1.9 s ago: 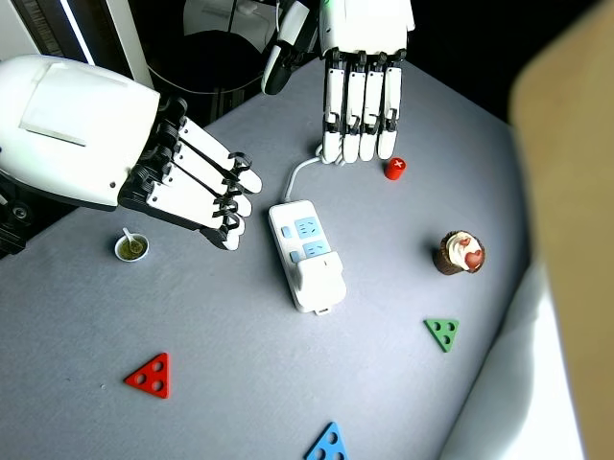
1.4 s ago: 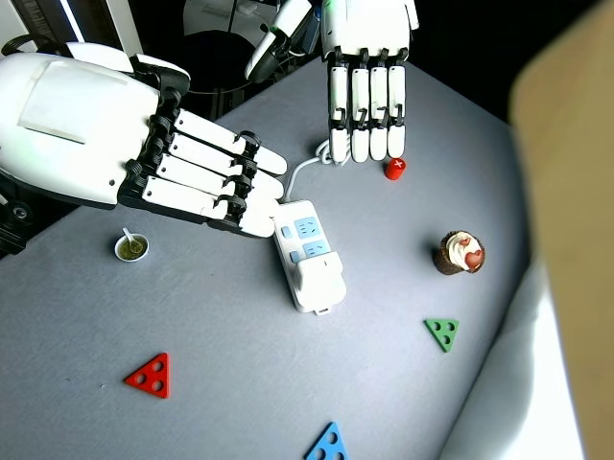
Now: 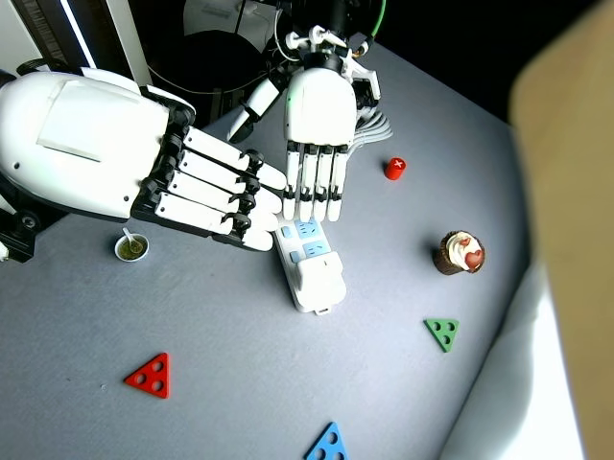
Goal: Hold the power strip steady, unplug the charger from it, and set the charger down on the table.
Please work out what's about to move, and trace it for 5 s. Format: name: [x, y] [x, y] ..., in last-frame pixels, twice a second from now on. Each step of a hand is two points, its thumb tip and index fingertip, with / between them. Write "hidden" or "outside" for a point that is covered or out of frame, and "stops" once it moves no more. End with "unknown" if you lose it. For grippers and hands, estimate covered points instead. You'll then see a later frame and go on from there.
left robot hand: [192, 115]/[283, 182] [197, 114]/[290, 180] [204, 124]/[295, 192] [210, 151]/[293, 225] [207, 179]/[285, 252] [220, 204]/[290, 280] [245, 223]/[304, 311] [260, 234]/[316, 307] [271, 241]/[328, 296] [280, 241]/[338, 292] [288, 242]/[339, 303]
right robot hand: [233, 140]/[289, 218] [237, 147]/[289, 226] [238, 154]/[290, 231] stops

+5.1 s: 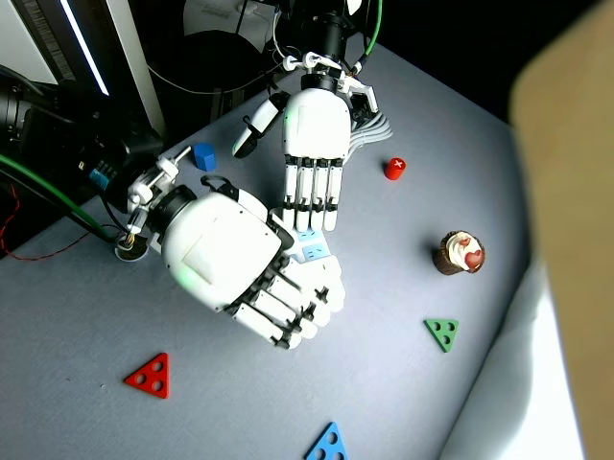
white charger: [319, 279] [319, 279] [319, 279] [319, 279] [319, 279] [319, 279] [313, 278] [322, 269] [317, 274] [278, 291] hidden
left robot hand: [290, 242]/[340, 305] [296, 248]/[342, 310] [309, 249]/[354, 310] [311, 252]/[356, 311] [312, 251]/[358, 309] [308, 256]/[347, 299] [302, 264]/[331, 300] [309, 258]/[341, 289] [300, 265]/[337, 295] [263, 279]/[297, 306] [238, 300]/[272, 327]

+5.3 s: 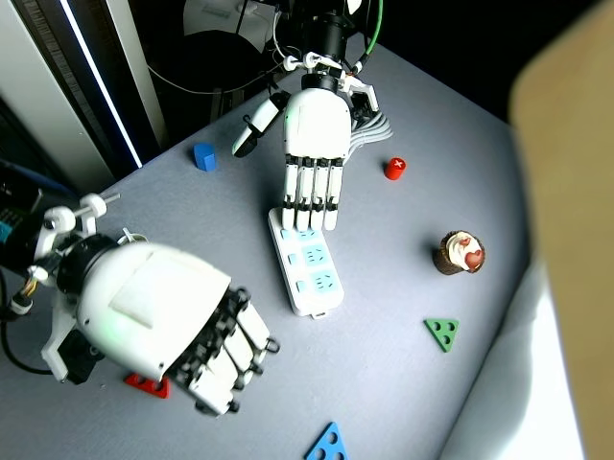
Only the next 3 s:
left robot hand: [226, 313]/[261, 340] [226, 311]/[265, 339] [225, 305]/[272, 338] [221, 282]/[290, 331] [215, 249]/[290, 297] [209, 219]/[283, 260] [197, 206]/[277, 244]
right robot hand: [236, 154]/[288, 227] [237, 154]/[288, 227] [237, 154]/[288, 227] [239, 152]/[292, 225] [249, 145]/[312, 219] [253, 133]/[329, 214] [253, 124]/[337, 209]

